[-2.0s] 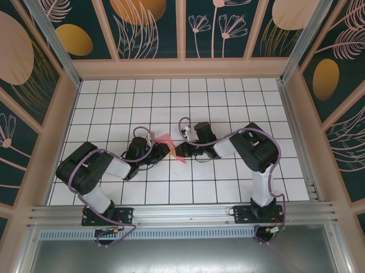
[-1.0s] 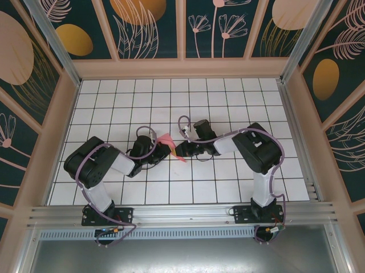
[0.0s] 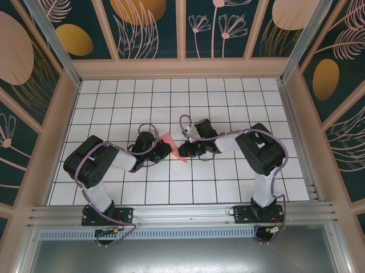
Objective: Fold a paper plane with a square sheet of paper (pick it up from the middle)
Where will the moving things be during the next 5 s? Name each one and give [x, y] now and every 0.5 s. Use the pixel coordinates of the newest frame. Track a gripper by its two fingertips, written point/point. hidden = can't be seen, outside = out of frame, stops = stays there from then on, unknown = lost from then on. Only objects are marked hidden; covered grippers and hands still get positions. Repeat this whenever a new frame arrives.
robot's right gripper: [178, 154]/[179, 154] [181, 157]/[181, 157] [183, 158]/[184, 157] [184, 158]/[186, 158] [180, 153]/[180, 153] [178, 155]/[178, 155] [185, 160]/[185, 160] [189, 160]/[189, 160] [181, 156]/[181, 156] [179, 155]/[179, 155] [177, 154]/[177, 154]

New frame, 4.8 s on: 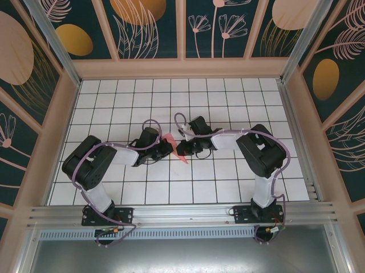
robot's left gripper: [172, 149]/[172, 149] [172, 149]/[172, 149] [172, 149]/[172, 149] [172, 149]/[172, 149] [172, 149]/[172, 149] [168, 141]/[171, 140] [169, 145]/[171, 144] [164, 141]/[166, 140] [149, 133]/[151, 133] [161, 130]/[161, 130] [172, 145]/[172, 144]
robot's right gripper: [177, 153]/[177, 153] [176, 154]/[176, 154] [181, 162]/[181, 162] [186, 163]/[186, 163] [180, 158]/[180, 158] stops

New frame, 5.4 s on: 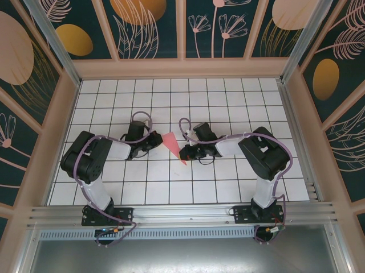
pink paper plane: [172, 145] [172, 145] [173, 145] [173, 145] [174, 145] [174, 145] [174, 144] [174, 145] [174, 145] [178, 145] [187, 145]
robot's left gripper: [161, 139]/[161, 139] [151, 129]/[151, 129] [167, 137]/[167, 136] [168, 143]/[169, 143] [168, 142]/[169, 142] [167, 141]/[169, 140] [164, 135]/[177, 131] [166, 144]/[178, 140] [164, 146]/[172, 142] [173, 137]/[173, 137] [186, 136]/[187, 136]
robot's right gripper: [181, 158]/[181, 158] [181, 158]/[181, 158] [181, 158]/[181, 158] [178, 155]/[178, 155] [180, 157]/[180, 157] [191, 163]/[191, 163] [196, 143]/[208, 145] [199, 141]/[213, 144] [200, 143]/[212, 145] [201, 139]/[213, 143] [204, 133]/[213, 137]

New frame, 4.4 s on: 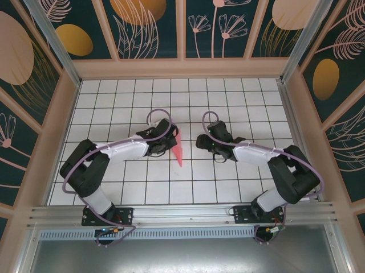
pink paper plane: [176, 145] [185, 145] [194, 145] [193, 146] [193, 147] [193, 148] [195, 147] [200, 146] [199, 140] [196, 130] [194, 119]
robot's left gripper: [169, 142]/[170, 142] [185, 133]/[185, 133] [188, 144]/[189, 144] [188, 146]/[188, 146] [188, 147]/[188, 147] [188, 147]/[188, 147] [185, 147]/[188, 146] [158, 140]/[173, 132] [154, 143]/[170, 135] [147, 146]/[163, 137] [147, 146]/[163, 137]
robot's right gripper: [200, 141]/[212, 145] [205, 131]/[215, 135] [195, 143]/[201, 144] [193, 149]/[201, 150] [191, 151]/[198, 153] [191, 156]/[197, 157] [196, 155]/[197, 155] [203, 152]/[205, 152] [203, 151]/[203, 151] [195, 127]/[196, 127] [196, 125]/[197, 125]

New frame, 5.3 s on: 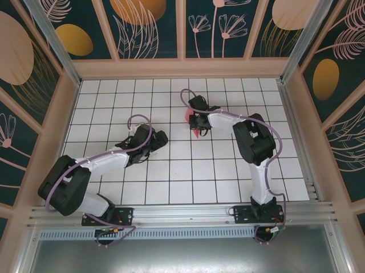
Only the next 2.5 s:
robot's left gripper: [146, 146]/[162, 137] [129, 120]/[147, 110] [92, 135]/[112, 125] [90, 135]/[110, 128] [96, 128]/[116, 124] [95, 127]/[116, 122]
robot's right gripper: [195, 125]/[197, 125] [203, 97]/[215, 100] [260, 117]/[278, 129] [255, 126]/[274, 133] [251, 123]/[271, 128] [248, 123]/[268, 127]

